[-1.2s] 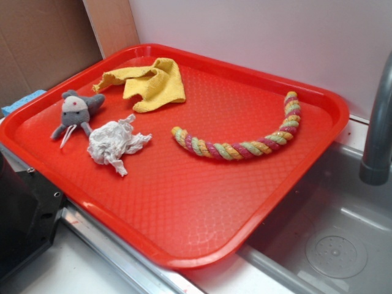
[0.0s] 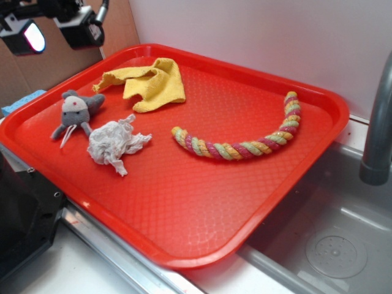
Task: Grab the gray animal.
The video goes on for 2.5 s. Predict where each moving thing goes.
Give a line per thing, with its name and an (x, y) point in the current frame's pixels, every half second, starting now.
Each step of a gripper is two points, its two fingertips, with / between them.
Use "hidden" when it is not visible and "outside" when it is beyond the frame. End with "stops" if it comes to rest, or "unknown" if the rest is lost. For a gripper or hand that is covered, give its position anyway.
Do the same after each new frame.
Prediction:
gray plush animal: (77, 112) (77, 112) (83, 110) (79, 112) (82, 81) (82, 30)
robot's right gripper: (44, 51)/(90, 45) (52, 85)/(97, 85) (72, 110)/(112, 112) (80, 116)/(109, 117) (81, 93)/(110, 96) (89, 45)/(120, 48)

